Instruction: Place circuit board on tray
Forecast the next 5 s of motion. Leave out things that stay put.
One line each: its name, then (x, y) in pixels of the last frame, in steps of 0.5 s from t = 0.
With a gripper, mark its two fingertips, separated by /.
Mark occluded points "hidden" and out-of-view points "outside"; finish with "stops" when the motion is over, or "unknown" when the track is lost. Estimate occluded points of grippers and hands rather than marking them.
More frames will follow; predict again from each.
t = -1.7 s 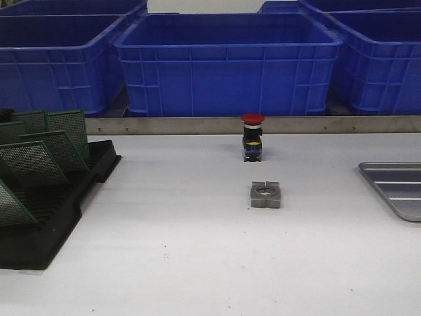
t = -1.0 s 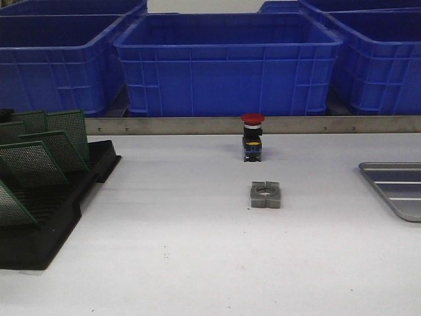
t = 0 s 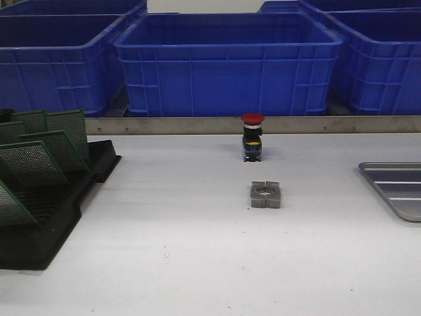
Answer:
green perforated circuit board: (1, 201) (1, 201) (1, 201) (1, 201) (4, 174) (40, 119) (109, 92) (142, 92) stops
robot's left gripper: outside outside outside (21, 186)/(13, 212) (25, 208)/(24, 211) (47, 123)/(47, 124) (150, 80)/(149, 81) (166, 81)/(165, 82) stops
robot's right gripper: outside outside outside outside outside outside outside outside outside (398, 60)/(416, 55) (210, 190)/(229, 150)

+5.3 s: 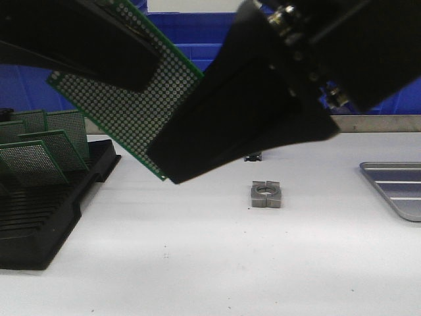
green perforated circuit board: (142, 92) (141, 93) (157, 109) (254, 150) (371, 146) (417, 162) (412, 182) (409, 187) stops
robot's left gripper: (166, 81)/(165, 82) (167, 81)/(166, 82) (180, 69)/(152, 98) (181, 68)/(157, 99) (181, 68)/(157, 99) (181, 68)/(157, 99) (154, 72)/(143, 102) (34, 113)/(34, 144) (38, 153)/(39, 183) (37, 149)/(40, 179) (37, 150)/(40, 180)
robot's right gripper: (119, 177)/(152, 144) (136, 159)/(137, 158) (130, 170)/(131, 169) (256, 184)/(257, 184) (412, 154)/(412, 154) outside outside outside outside outside outside

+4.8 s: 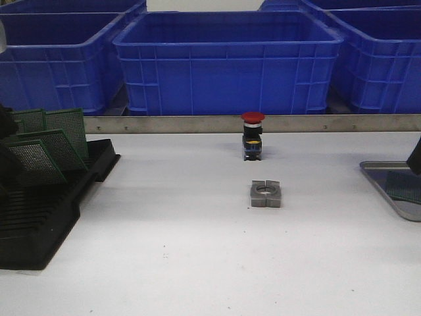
green perforated circuit board: (32, 164) (30, 164) (34, 153) (83, 157) (129, 145) (133, 147) (190, 144) (248, 140) (328, 139) (419, 150) (414, 189)
robot's left gripper: (36, 148)/(40, 178) (41, 170)/(43, 199) (48, 165)/(48, 166) (92, 163)/(92, 164) (134, 153)/(133, 154) (136, 155)/(136, 155) (144, 142)/(142, 149) (150, 123)/(149, 139) stops
robot's right gripper: outside outside outside (391, 168)/outside (244, 206)/(251, 185) (125, 169)/(148, 154) (132, 161)/(133, 161) (188, 182)/(188, 182) (358, 130)/(358, 131) outside outside

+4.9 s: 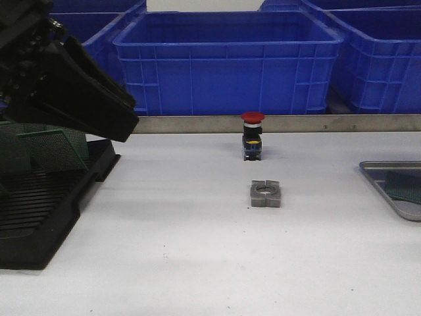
robot's left gripper: (151, 122)/(150, 137) (151, 124)/(151, 133) (127, 101)/(127, 101) outside outside outside stops

